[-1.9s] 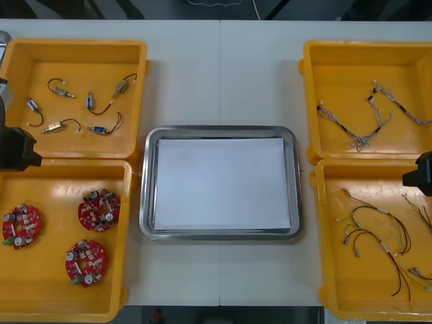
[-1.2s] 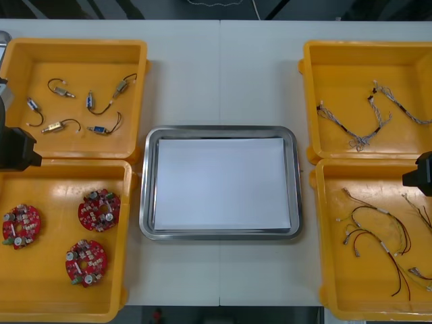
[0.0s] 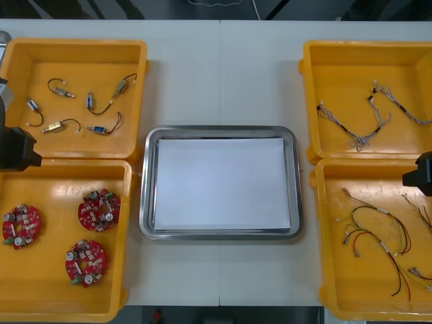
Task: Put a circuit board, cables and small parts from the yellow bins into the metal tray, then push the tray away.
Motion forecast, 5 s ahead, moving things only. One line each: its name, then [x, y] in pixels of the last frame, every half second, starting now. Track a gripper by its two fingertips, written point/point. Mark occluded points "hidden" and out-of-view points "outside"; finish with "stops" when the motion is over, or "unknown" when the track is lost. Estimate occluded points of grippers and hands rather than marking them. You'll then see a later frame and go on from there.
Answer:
left gripper: [39, 161]/[31, 144] [39, 161]/[31, 144] [39, 161]/[31, 144] [39, 161]/[31, 144] [43, 165]/[34, 148] [55, 165]/[42, 148] [43, 191]/[24, 178] [33, 213]/[11, 198] [31, 229]/[9, 213] [28, 245]/[7, 227] [30, 250]/[10, 231]
right gripper: [404, 180]/[417, 163] [404, 180]/[417, 163] [404, 180]/[417, 163] [404, 180]/[417, 163] [407, 177]/[421, 160] [423, 180]/[431, 163] outside outside outside [430, 246]/[431, 231] [427, 250]/[431, 234]

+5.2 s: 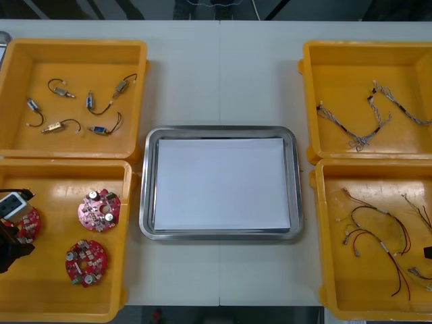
round red circuit board: [21, 226] [21, 226] [24, 227] [32, 207] [40, 188] [68, 175] [119, 174] [157, 178] [175, 185] [178, 194] [180, 200]
red, black and yellow cable: [425, 240] [425, 240] [425, 240] [427, 231] [429, 222] [430, 209] [427, 190] [419, 177] [411, 173] [405, 174] [401, 176]
left gripper: [32, 248]/[12, 230] [34, 249]/[13, 232] [31, 242]/[20, 235] [38, 223]/[27, 215] [45, 204]/[34, 196] [73, 191]/[63, 183] [125, 190]/[115, 182] [163, 193]/[153, 185] [180, 200]/[170, 192] [184, 209]/[173, 201] [188, 213]/[173, 200]
right gripper: [425, 253]/[431, 237] [425, 255]/[431, 239] [417, 260]/[429, 248] outside outside outside outside outside outside outside [419, 182]/[423, 177]

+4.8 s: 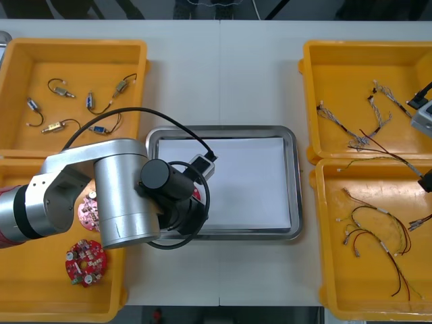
red, black and yellow cable: [401, 176] [398, 176] [373, 176] [305, 178] [252, 198] [246, 202] [245, 205] stops
left gripper: [186, 215]/[175, 207] [188, 203]/[168, 185] [167, 160]/[147, 142] [122, 113]/[103, 96] [76, 82]/[52, 73] [51, 82]/[26, 92] [44, 87]/[19, 99] [42, 94]/[18, 107] [45, 101]/[23, 111] [42, 101]/[26, 109] [41, 103]/[32, 106]
right gripper: [419, 182]/[423, 177] [416, 182]/[420, 176] [389, 179]/[393, 174] [321, 178]/[324, 172] [271, 193]/[273, 187] [259, 193]/[259, 188] [257, 199]/[257, 193] [256, 203]/[256, 194] [262, 201]/[262, 183] [276, 176]/[278, 156] [308, 137]/[314, 119]

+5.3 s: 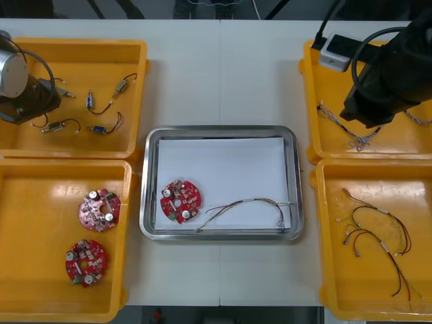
small blue solenoid with wire: [40, 111] [54, 106] [85, 113] hidden hidden [171, 165] stops
left gripper: [45, 103]/[36, 106] [60, 97]/[51, 101] [92, 105]/[83, 107] [131, 127]/[122, 129] [170, 149]/[162, 150] [178, 160]/[170, 161] [167, 146]/[156, 144] [154, 126]/[139, 121] [135, 111]/[118, 103] [94, 115]/[82, 104] [68, 115]/[57, 103]
right gripper: [342, 117]/[351, 100] [392, 96]/[402, 78] [412, 107]/[420, 88] [411, 104]/[420, 85] [411, 100]/[419, 83] [406, 108]/[414, 92] [401, 113]/[409, 97] [396, 117]/[404, 101] [393, 120]/[400, 105] [391, 121]/[399, 106] [391, 125]/[399, 110]

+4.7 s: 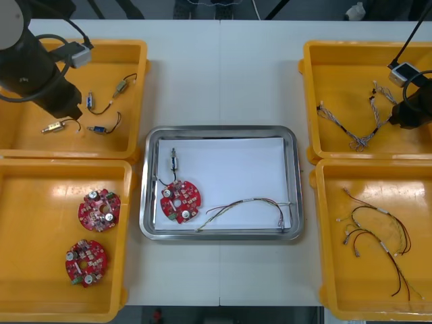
small silver solenoid with wire: [59, 126] [59, 126] [59, 126] [59, 126] [59, 126] [59, 122] [64, 111] [68, 99] [77, 90] [87, 83] [97, 75]
white twisted cable: [401, 106] [402, 107] [402, 106] [402, 106] [402, 106] [402, 107] [402, 107] [402, 107] [403, 100] [406, 91] [408, 82]
left gripper: [78, 117]/[67, 105] [61, 113]/[51, 101] [61, 120]/[52, 108] [59, 130]/[51, 117] [59, 134]/[52, 121] [57, 127]/[52, 119] [61, 116]/[56, 107] [65, 104]/[61, 96] [74, 96]/[70, 88] [84, 89]/[80, 80] [94, 81]/[90, 73]
right gripper: [390, 122]/[398, 107] [392, 128]/[400, 113] [393, 127]/[401, 112] [398, 121]/[405, 106] [398, 122]/[405, 107] [399, 128]/[406, 113] [400, 122]/[405, 112] [401, 117]/[404, 111] [409, 107]/[412, 102] [418, 96]/[421, 90] [428, 85]/[430, 79]

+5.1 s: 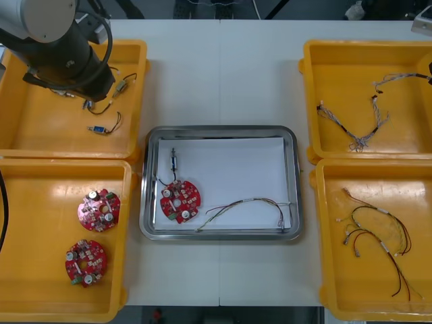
small silver solenoid with wire: [99, 74] [98, 72] [98, 71] [98, 70] [98, 70] [98, 70] [98, 70] [98, 70] [99, 70] [111, 76] [146, 96]
white twisted cable: [408, 80] [366, 84] [323, 89] [286, 108] [262, 144] [249, 151] [244, 158] stops
left gripper: [97, 80]/[92, 72] [96, 78]/[92, 70] [96, 77]/[91, 69] [96, 76]/[91, 68] [96, 76]/[91, 68] [96, 76]/[91, 68] [96, 76]/[91, 68] [96, 76]/[91, 68] [97, 77]/[92, 68] [110, 82]/[104, 75] [148, 101]/[142, 95]
right gripper: [430, 82]/[431, 76] [387, 84]/[389, 78] [344, 86]/[345, 80] [303, 105]/[304, 99] [270, 144]/[270, 138] [258, 152]/[258, 147] [254, 161]/[254, 154] [255, 165]/[255, 152] [264, 165]/[265, 147] [282, 140]/[286, 122] [308, 117]/[317, 100]

